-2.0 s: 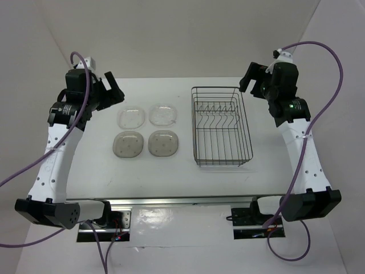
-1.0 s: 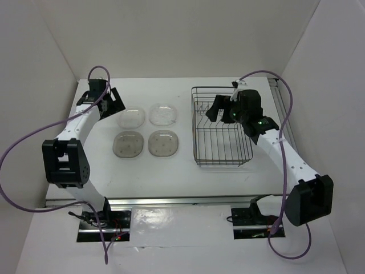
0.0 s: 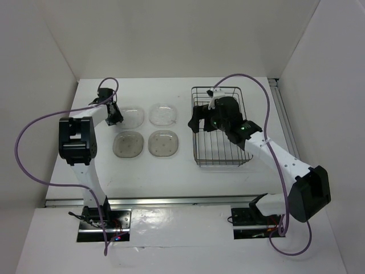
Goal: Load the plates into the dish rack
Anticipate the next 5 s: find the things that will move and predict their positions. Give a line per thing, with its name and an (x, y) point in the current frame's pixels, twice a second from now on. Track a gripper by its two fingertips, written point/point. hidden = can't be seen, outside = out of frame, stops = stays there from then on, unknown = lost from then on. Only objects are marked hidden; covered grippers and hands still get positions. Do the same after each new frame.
clear plate: (131, 118) (131, 109) (144, 96) (163, 101) (167, 102) (179, 101) (216, 99) (210, 105) (204, 111) stops
robot's left gripper: (115, 123)/(120, 121) (114, 117)/(114, 117) (133, 95)/(134, 95) (147, 99)/(148, 99) (153, 100)/(153, 100) (136, 98)/(155, 99) (124, 95)/(144, 93) (125, 99)/(145, 97) (130, 104)/(148, 102) (141, 104)/(157, 102) (139, 114)/(152, 112)
robot's right gripper: (189, 124)/(206, 120) (188, 124)/(206, 120) (175, 116)/(189, 109) (175, 99)/(190, 93) (175, 100)/(180, 96) (189, 94)/(190, 94) (227, 94)/(228, 94) (221, 99)/(223, 99) (208, 104)/(222, 104) (203, 102)/(222, 103) (205, 91)/(226, 93)

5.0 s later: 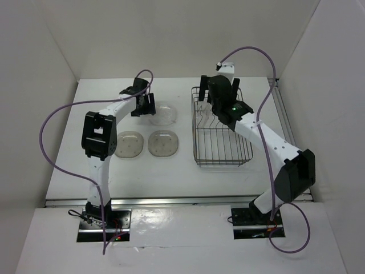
clear plate: (163, 115) (162, 114) (160, 114) (157, 81) (167, 85) (184, 86) (224, 76) (220, 104) (213, 108) (210, 111) (209, 113)
robot's left gripper: (140, 116)/(153, 114) (148, 118)/(151, 118) (146, 111)/(147, 111) (140, 78)/(140, 78) (151, 83)/(151, 83) (151, 86)/(158, 88) (133, 86)/(153, 85) (129, 89)/(150, 87) stops
robot's right gripper: (205, 90)/(226, 92) (206, 89)/(228, 91) (197, 97)/(216, 95) (183, 96)/(197, 89) (176, 94)/(188, 86) (184, 87)/(184, 87) (236, 81)/(236, 81) (235, 103)/(235, 103) (226, 105)/(226, 105) (225, 104)/(225, 104) (213, 106)/(230, 109)

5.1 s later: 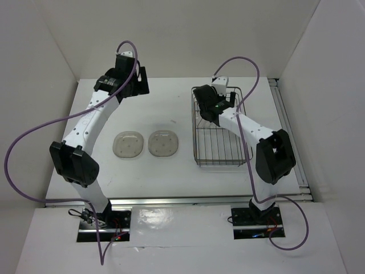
smoky grey plate: (128, 144) (128, 144) (128, 144) (130, 144) (129, 134) (130, 121) (143, 126) (159, 109) (243, 83) hidden (221, 110)
robot's left gripper: (124, 92)/(144, 89) (105, 140)/(122, 132) (109, 158)/(124, 149) (116, 157)/(121, 153) (109, 151)/(111, 150) (114, 126)/(115, 125) (127, 127)/(128, 127) (118, 129)/(135, 125) (114, 133)/(130, 126) stops
robot's right gripper: (213, 105)/(231, 108) (224, 91)/(245, 97) (210, 101)/(231, 102) (210, 96)/(231, 97) (201, 98)/(222, 96) (169, 117)/(179, 106) (155, 127)/(159, 123) (175, 108)/(175, 108) (250, 93)/(251, 93) (236, 108)/(237, 108) (232, 108)/(232, 108)

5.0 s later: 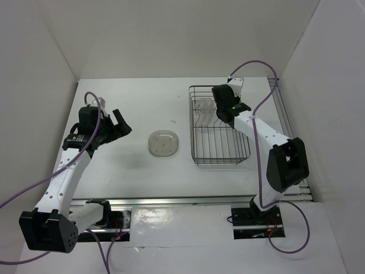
smoky grey plate: (163, 143) (163, 143) (163, 143) (163, 143) (163, 143) (162, 140) (163, 128) (168, 119) (182, 114) (212, 97) (236, 98)
robot's left gripper: (114, 135)/(130, 129) (114, 135)/(130, 129) (114, 135)/(130, 129) (116, 140)/(132, 132) (138, 154)/(154, 148) (148, 145)/(149, 145) (140, 129)/(140, 129) (153, 123)/(153, 123) (151, 122)/(157, 123) (131, 127)/(150, 123) (134, 129)/(153, 125)
robot's right gripper: (232, 108)/(232, 108) (233, 103)/(233, 103) (234, 105)/(235, 105) (225, 104)/(243, 107) (226, 96)/(246, 101) (224, 87)/(246, 93) (194, 102)/(212, 97) (179, 110)/(189, 103) (182, 109)/(182, 109) (249, 86)/(249, 86) (257, 98)/(257, 98)

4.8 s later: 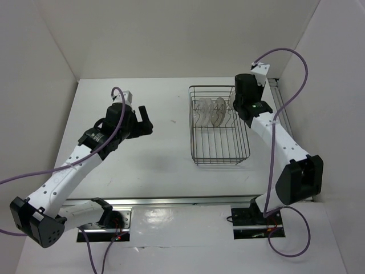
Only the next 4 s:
smoky grey plate: (236, 98) hidden hidden hidden (229, 111) stops
robot's left gripper: (133, 128)/(152, 125) (135, 129)/(154, 126) (137, 130)/(156, 127) (138, 129)/(157, 127) (139, 129)/(157, 126) (139, 130)/(158, 127) (138, 130)/(156, 127) (113, 102)/(133, 96) (103, 106)/(122, 100)
robot's right gripper: (258, 93)/(258, 93) (259, 98)/(259, 98) (253, 97)/(253, 97) (254, 94)/(254, 94) (247, 98)/(248, 98) (240, 101)/(258, 98) (248, 76)/(271, 79) (261, 79)/(286, 86) (261, 98)/(286, 105)

